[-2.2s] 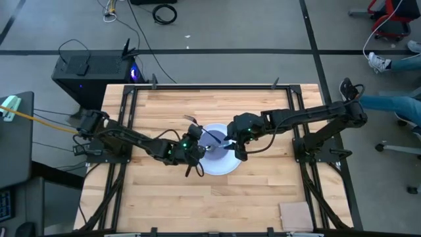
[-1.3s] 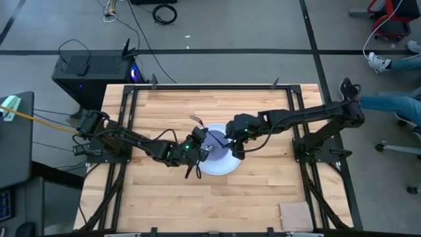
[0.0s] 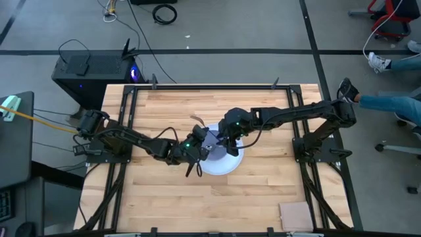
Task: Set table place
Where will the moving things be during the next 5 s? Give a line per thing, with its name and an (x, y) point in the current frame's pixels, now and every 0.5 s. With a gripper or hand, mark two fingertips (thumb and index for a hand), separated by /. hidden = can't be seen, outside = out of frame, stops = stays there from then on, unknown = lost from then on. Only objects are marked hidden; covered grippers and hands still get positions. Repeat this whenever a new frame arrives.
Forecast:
iridescent metal fork: (206, 129) (207, 130) (208, 132) (212, 123) (233, 115) (248, 129) (258, 139) (255, 140) (250, 142) stops
robot's left gripper: (209, 128)/(209, 128) (209, 128)/(209, 128) (210, 129)/(209, 131) (209, 139)/(208, 141) (201, 137)/(201, 138) (196, 129)/(196, 129) (196, 123)/(196, 123) stops
robot's right gripper: (217, 144)/(217, 138) (219, 139)/(219, 139) (219, 140)/(219, 140) (223, 129)/(223, 129) (245, 125)/(245, 125) (262, 145)/(262, 145) (261, 150)/(261, 150) (255, 151)/(255, 151) (249, 153)/(249, 153) stops

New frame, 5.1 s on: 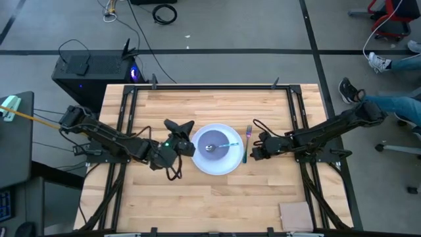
robot's left gripper: (194, 121)/(194, 121) (182, 121)/(182, 121) (175, 126)/(175, 126) (164, 119)/(164, 119) (147, 116)/(147, 116) (152, 119)/(152, 119) (163, 128)/(163, 128) (164, 131)/(164, 132) stops
robot's right gripper: (250, 155)/(250, 155) (247, 146)/(247, 146) (263, 132)/(263, 132) (283, 127)/(283, 127) (291, 127)/(291, 127) (288, 129)/(288, 129) (270, 138)/(270, 138) (266, 142)/(266, 142) stops

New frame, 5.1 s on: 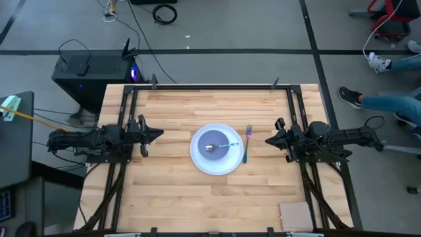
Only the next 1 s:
human hand: outside (3, 230)/(11, 228) (12, 236)/(18, 230)

